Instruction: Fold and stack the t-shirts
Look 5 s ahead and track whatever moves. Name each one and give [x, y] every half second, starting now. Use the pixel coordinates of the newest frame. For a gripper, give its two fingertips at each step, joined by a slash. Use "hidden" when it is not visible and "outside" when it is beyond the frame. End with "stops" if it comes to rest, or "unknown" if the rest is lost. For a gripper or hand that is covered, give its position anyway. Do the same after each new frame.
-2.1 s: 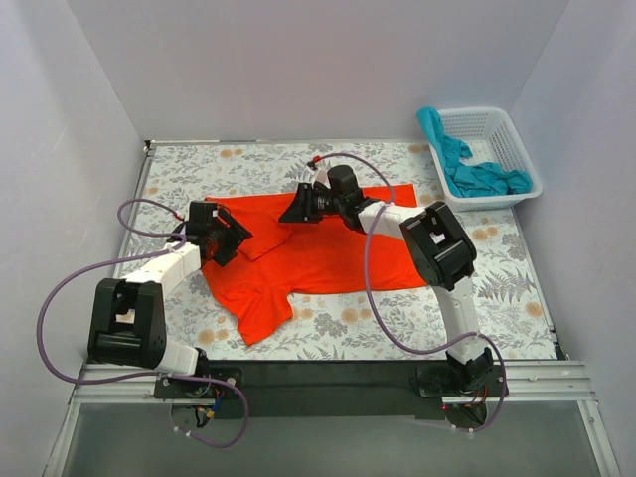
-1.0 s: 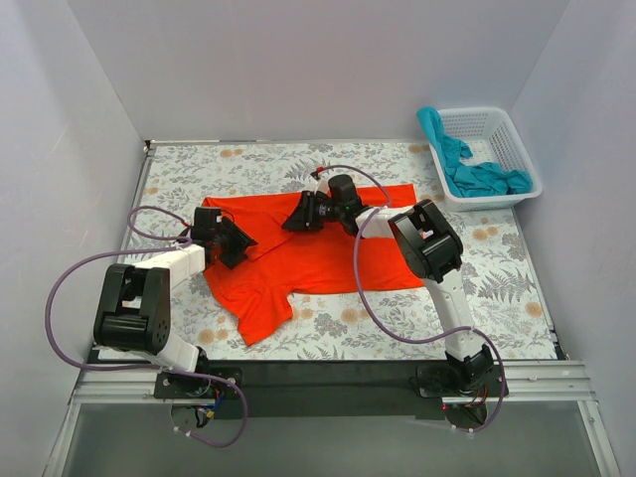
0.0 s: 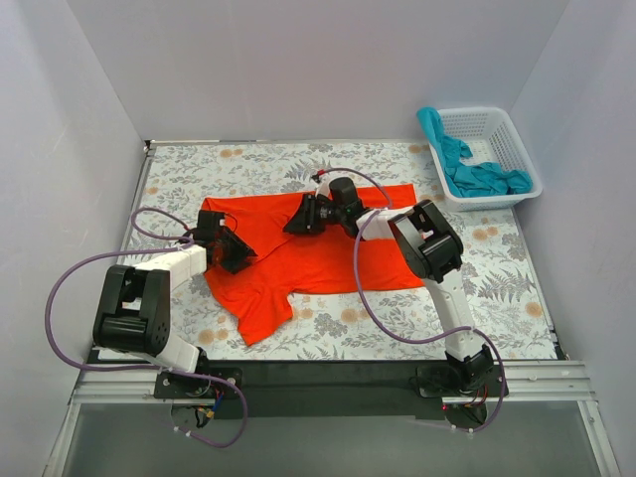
robot's left gripper: [249, 263]/[256, 255] [225, 252]/[242, 233] [205, 296]/[218, 280] [206, 297]/[216, 285] [207, 300]/[212, 294] [207, 298]/[209, 297] [207, 298]/[209, 297] [207, 299]/[208, 297] [204, 296]/[205, 294] [203, 270]/[204, 269] [203, 262]/[204, 261]
robot's right gripper: [284, 229]/[290, 230] [309, 221]/[316, 221] [394, 257]/[405, 258] [411, 271]/[422, 272] [421, 277]/[431, 278] [429, 280]/[439, 283] [428, 280]/[438, 283] [433, 282]/[433, 282] [440, 288]/[440, 288] [436, 259]/[436, 259] [430, 242]/[430, 242]

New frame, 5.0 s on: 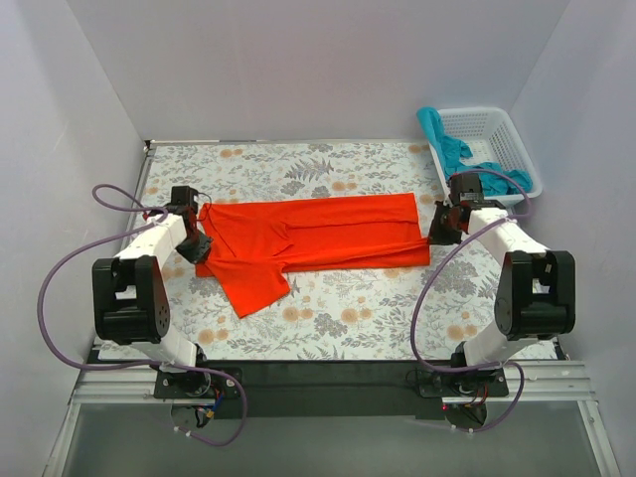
robot's left gripper: [202, 262]/[203, 260] [202, 257]/[204, 255] [203, 252]/[204, 250] [201, 252]/[203, 250] [197, 249]/[199, 248] [200, 242]/[202, 241] [203, 246]/[205, 243] [185, 249]/[202, 226] [190, 279]/[205, 255] [194, 271]/[205, 253] [198, 272]/[199, 270]
robot's right gripper: [430, 242]/[430, 242] [429, 237]/[429, 237] [426, 235]/[426, 235] [424, 237]/[424, 237] [424, 237]/[424, 237] [424, 238]/[424, 238] [423, 238]/[423, 238] [416, 228]/[430, 232] [410, 250]/[415, 252] [409, 250]/[412, 251] [415, 258]/[417, 260]

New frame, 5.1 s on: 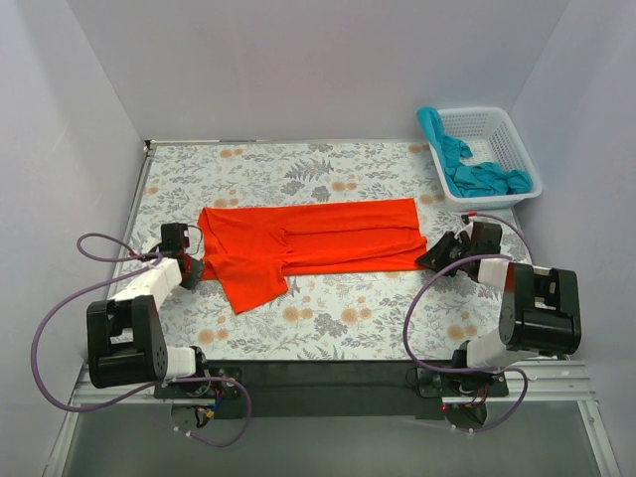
orange t-shirt: [303, 243] [307, 250] [308, 252] [308, 252] [308, 252] [312, 250] stops
robot's left gripper: [196, 279]/[197, 277] [185, 290]/[194, 276] [217, 308]/[236, 286] [231, 322]/[246, 307] [238, 307]/[240, 305] [239, 253]/[241, 252] [242, 219]/[243, 218] [245, 215]/[247, 215] [234, 219]/[254, 208] [226, 249]/[232, 243] [212, 277]/[215, 272]
robot's right gripper: [419, 261]/[421, 262] [430, 265]/[436, 269] [348, 284]/[358, 283] [299, 301]/[306, 299] [293, 300]/[293, 300] [289, 256]/[289, 256] [286, 248]/[286, 248] [292, 242]/[292, 242] [296, 237]/[303, 236] [262, 234]/[266, 230] [271, 245]/[275, 242]

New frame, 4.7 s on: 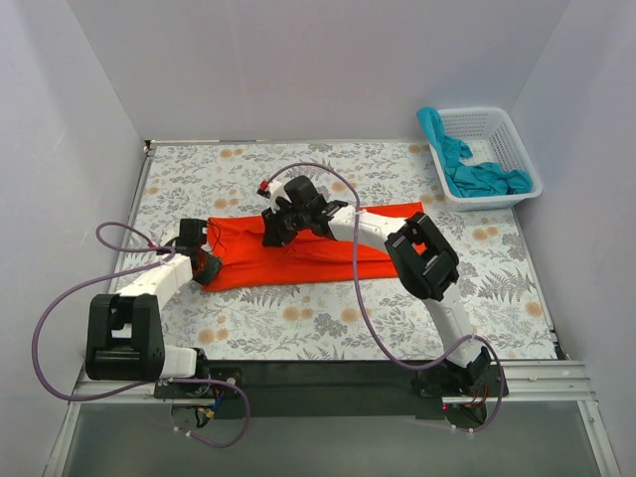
robot's left gripper: [213, 277]/[216, 272] [212, 278]/[215, 273] [203, 268]/[216, 251] [242, 263]/[253, 254] [234, 271]/[245, 263] [232, 273]/[243, 264] [257, 248]/[282, 237] [308, 271]/[320, 270] [314, 274]/[323, 273] stops
robot's right gripper: [263, 244]/[266, 241] [283, 222]/[287, 220] [314, 221]/[318, 219] [339, 266]/[341, 265] [339, 265]/[341, 264] [352, 242]/[354, 241] [373, 231]/[381, 229] [381, 261]/[386, 260] [373, 262]/[375, 261] [372, 256]/[374, 256] [370, 244]/[372, 244]

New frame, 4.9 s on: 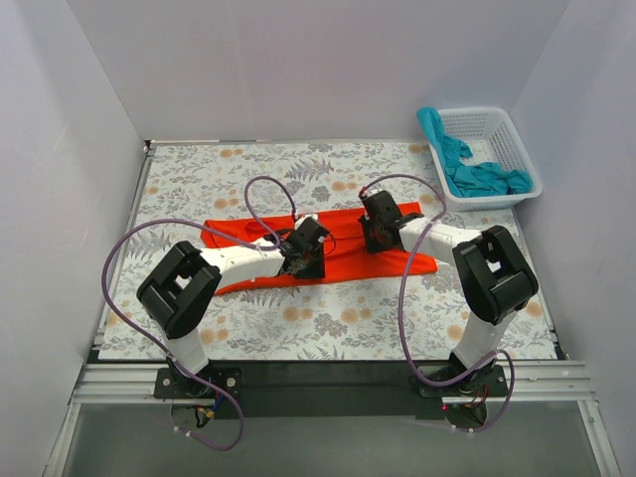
robot's left gripper: [313, 276]/[322, 275] [305, 279]/[321, 278] [239, 253]/[253, 243] [206, 282]/[211, 274] [206, 268]/[217, 254] [236, 236]/[240, 233] [247, 227]/[249, 225] [250, 219]/[254, 216] [218, 229]/[228, 218] [210, 275]/[217, 268] [210, 223]/[216, 217]
robot's right gripper: [370, 248]/[372, 247] [377, 231]/[380, 231] [403, 246]/[412, 247] [416, 268]/[422, 272] [416, 272]/[423, 276] [401, 264]/[409, 266] [402, 264]/[409, 266] [402, 268]/[409, 269] [391, 268]/[398, 268] [388, 272]/[396, 271] [355, 335]/[363, 330]

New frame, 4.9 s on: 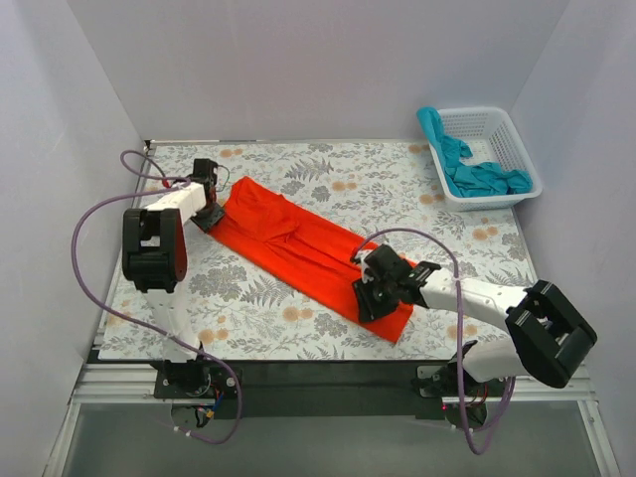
orange t-shirt: [311, 257] [310, 257] [314, 266] [313, 258] [314, 248] [315, 241] stops
robot's left gripper: [209, 232]/[215, 226] [213, 207]/[233, 192] [250, 213]/[276, 199] [261, 217]/[284, 207] [288, 195]/[315, 189] [292, 178]/[323, 170] [247, 267]/[278, 253] [249, 322]/[275, 310] [257, 327]/[283, 317] [264, 333]/[284, 327] [271, 336]/[283, 332]
robot's right gripper: [360, 321]/[368, 317] [333, 325]/[347, 312] [343, 312]/[360, 295] [338, 321]/[355, 306] [311, 321]/[330, 309] [317, 307]/[337, 295] [359, 323]/[377, 319] [355, 328]/[368, 326] stops

